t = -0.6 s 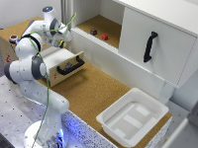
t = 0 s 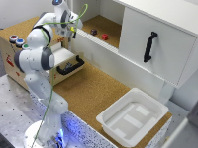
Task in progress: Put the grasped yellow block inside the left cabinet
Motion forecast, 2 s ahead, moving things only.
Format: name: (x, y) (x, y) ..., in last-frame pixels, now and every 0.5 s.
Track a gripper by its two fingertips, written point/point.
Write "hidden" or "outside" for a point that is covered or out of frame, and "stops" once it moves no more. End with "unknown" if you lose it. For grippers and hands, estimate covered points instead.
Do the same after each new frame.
yellow block: (73, 30) (81, 25) (83, 25) (85, 26) (86, 27)
gripper: (75, 28)/(72, 27) (83, 24)/(80, 24) (85, 25)/(82, 24) (87, 25)/(84, 24) (87, 24)/(80, 21)

